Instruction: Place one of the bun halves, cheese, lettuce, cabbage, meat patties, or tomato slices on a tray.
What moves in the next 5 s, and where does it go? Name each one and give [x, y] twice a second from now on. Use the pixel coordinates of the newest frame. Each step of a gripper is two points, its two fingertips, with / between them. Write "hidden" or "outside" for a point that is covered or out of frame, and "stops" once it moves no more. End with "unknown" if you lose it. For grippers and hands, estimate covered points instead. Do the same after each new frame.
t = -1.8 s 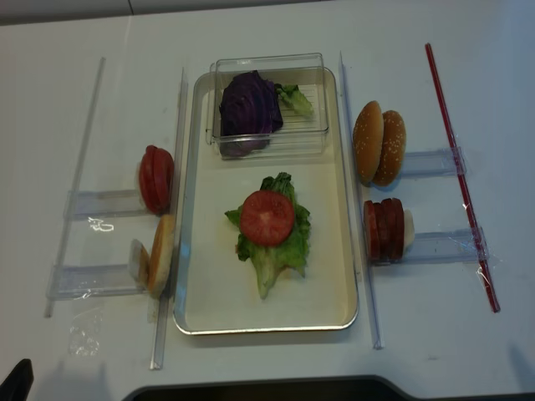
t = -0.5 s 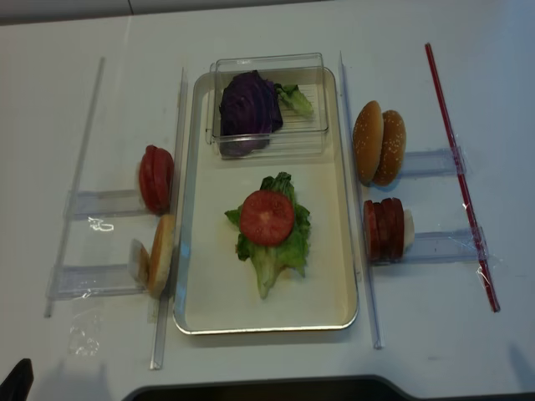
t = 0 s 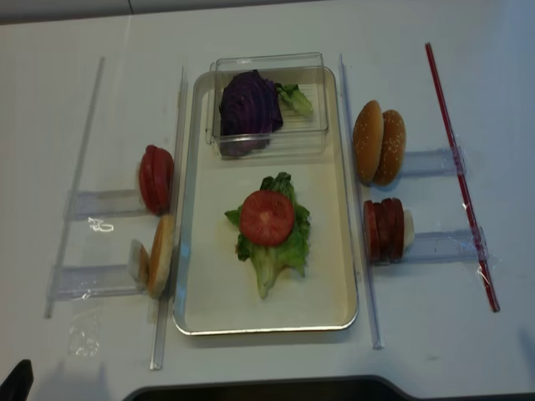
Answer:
right gripper: outside outside outside outside [422, 190]/[425, 195] [384, 207]/[396, 212] [355, 222]/[374, 224] [358, 226]/[379, 227] [357, 223]/[381, 221] [355, 214]/[381, 213] [357, 218]/[382, 218]

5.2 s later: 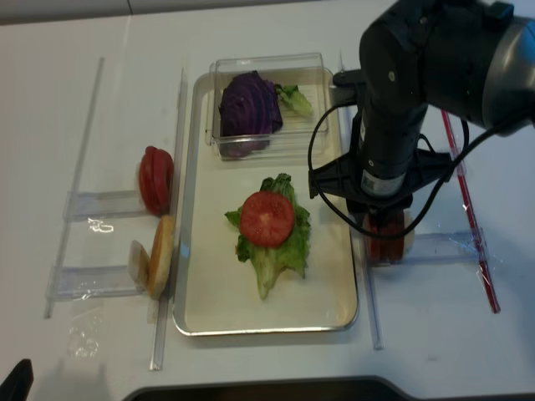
round pink meat slice: [371, 231] [371, 231] [371, 231] [364, 226] [329, 200] [294, 175] [258, 151] [214, 131] [234, 151] [251, 177] [256, 195]
right gripper: [359, 224]/[382, 225] [362, 226]/[381, 226] [365, 228]/[380, 228] [360, 224]/[372, 224] [328, 195]/[340, 197] [295, 167]/[307, 171] [261, 140]/[273, 146] [221, 120]/[228, 129] [241, 141]/[246, 151] [258, 169]/[263, 178] [262, 186]/[268, 195]

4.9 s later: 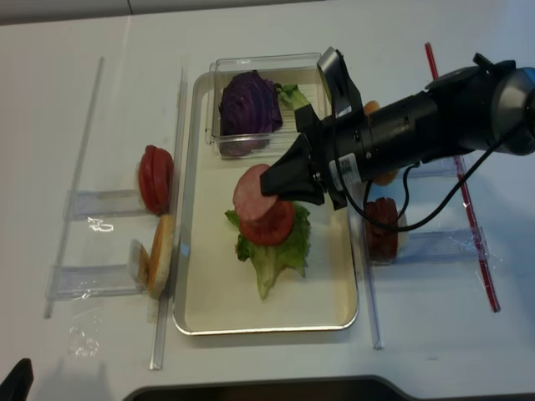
round pink meat slice: [256, 194] [259, 199] [262, 206] [263, 208] [265, 211] stops
right gripper: [262, 185]/[267, 194] [264, 190]/[270, 199] [266, 196]/[272, 206] [267, 199]/[273, 208] [264, 195]/[278, 213] [269, 188]/[287, 206] [276, 181]/[296, 196] [288, 159]/[311, 167] [316, 92]/[343, 94] [383, 65]/[413, 53] [419, 47]/[447, 33]

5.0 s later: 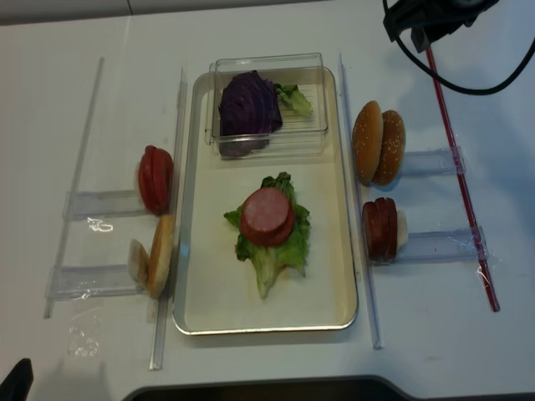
right gripper: [419, 47]/[447, 33] [415, 48]/[444, 33] [454, 27]/[486, 18] outside outside outside outside outside outside outside outside

